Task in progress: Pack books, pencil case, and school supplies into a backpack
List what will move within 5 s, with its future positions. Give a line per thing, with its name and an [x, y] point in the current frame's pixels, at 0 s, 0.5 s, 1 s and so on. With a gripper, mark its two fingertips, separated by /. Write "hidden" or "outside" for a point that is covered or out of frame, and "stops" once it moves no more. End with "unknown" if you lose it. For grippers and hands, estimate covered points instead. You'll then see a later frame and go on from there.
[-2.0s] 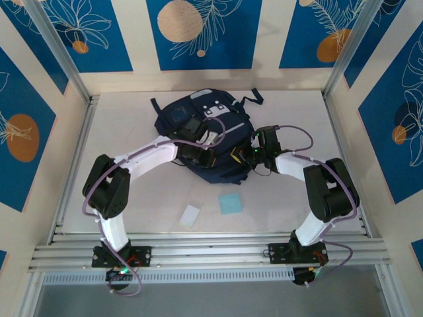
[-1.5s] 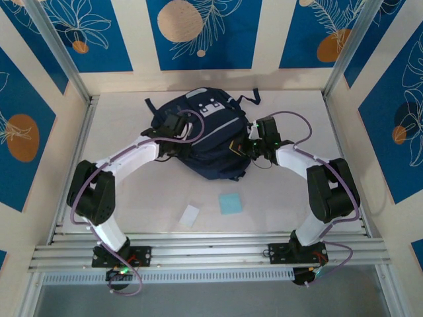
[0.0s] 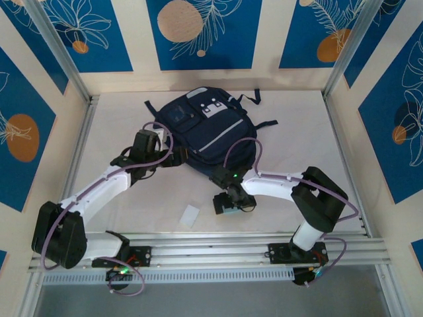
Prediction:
light blue sticky note pad: [231, 203] [235, 193] [252, 171] [264, 158] [267, 155] [254, 145] [236, 137] [231, 136] [231, 138] [225, 136] [221, 134]
left gripper: [187, 153]/[186, 157] [193, 150]/[192, 154] [213, 149]/[209, 155] [223, 148]/[217, 154] [221, 145]/[218, 150] [220, 138]/[218, 142] [219, 134]/[217, 138] [219, 132]/[218, 136] stops
right gripper: [218, 205]/[247, 201] [226, 192]/[245, 190] [245, 172]/[254, 165] [258, 162]/[263, 152] [263, 159]/[267, 150] [251, 149]/[255, 139] [234, 141]/[240, 131] [230, 139]/[236, 129] [231, 139]/[236, 129] [227, 137]/[232, 127] [227, 137]/[232, 125]

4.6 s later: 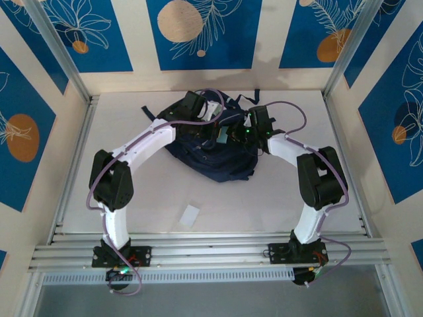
small white notepad: [190, 216] [190, 216] [190, 216] [190, 216] [190, 216] [198, 216] hidden [202, 214] [203, 210] [208, 204] [218, 169]
right gripper: [226, 136]/[231, 126] [227, 137]/[232, 124] [206, 169]/[220, 156] [185, 200]/[207, 189] [174, 221]/[201, 209] [189, 223]/[213, 210] [192, 221]/[211, 210] [196, 219]/[207, 208] [196, 215]/[208, 205] [202, 208]/[212, 198] [212, 172]/[218, 163]

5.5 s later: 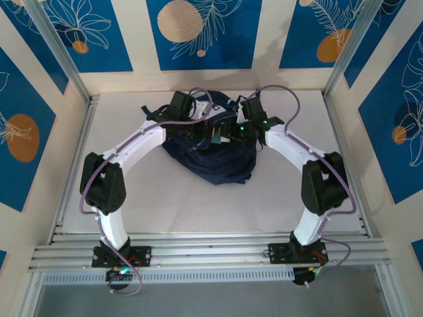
navy blue backpack: [208, 136] [208, 137] [209, 139] [210, 139] [212, 139] [218, 143] [222, 146] [222, 145] stops
left gripper: [213, 129]/[211, 133] [212, 127]/[211, 131] [217, 127]/[215, 135] [190, 138]/[192, 144] [194, 139]/[194, 144] [206, 145]/[206, 148] [213, 149]/[213, 153] stops
right gripper: [223, 137]/[224, 127] [226, 135]/[221, 121] [225, 141]/[229, 129] [228, 163]/[232, 152] [224, 165]/[228, 155] [219, 168]/[222, 159] [214, 170]/[217, 163] [215, 171]/[217, 166] [218, 171]/[220, 167] [221, 172]/[223, 168] [233, 172]/[235, 169]

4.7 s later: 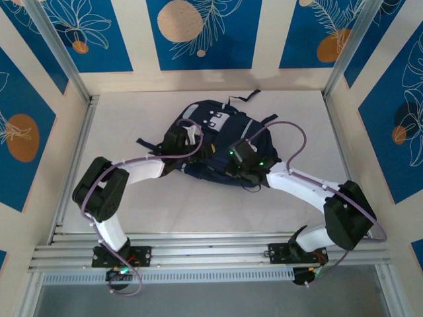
navy blue backpack: [219, 143] [219, 143] [218, 143] [212, 140] [206, 141] [204, 140] [203, 138] [202, 137] [202, 136] [199, 137] [199, 139]
left gripper: [213, 146]/[214, 150] [213, 146]/[213, 150] [209, 142]/[209, 146] [201, 134]/[201, 139] [190, 154]/[191, 158] [189, 153]/[189, 157] [188, 152]/[188, 156] [186, 151]/[186, 155] [187, 149]/[187, 153] [182, 151]/[182, 155] [174, 148]/[171, 153]
right gripper: [226, 172]/[228, 169] [237, 171]/[239, 168] [239, 169]/[239, 166] [213, 172]/[212, 168] [194, 172]/[193, 168] [209, 162]/[208, 158] [224, 151]/[223, 149] [239, 141]/[238, 139] [242, 139]/[239, 135] [246, 140]/[242, 133] [256, 150]/[254, 142]

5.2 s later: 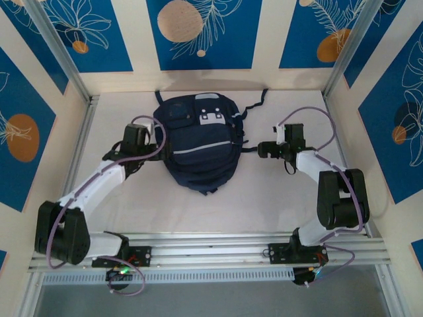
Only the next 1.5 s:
left gripper: [171, 147]/[167, 153] [153, 157]/[117, 156] [154, 159]/[119, 156] [155, 156]/[120, 153]

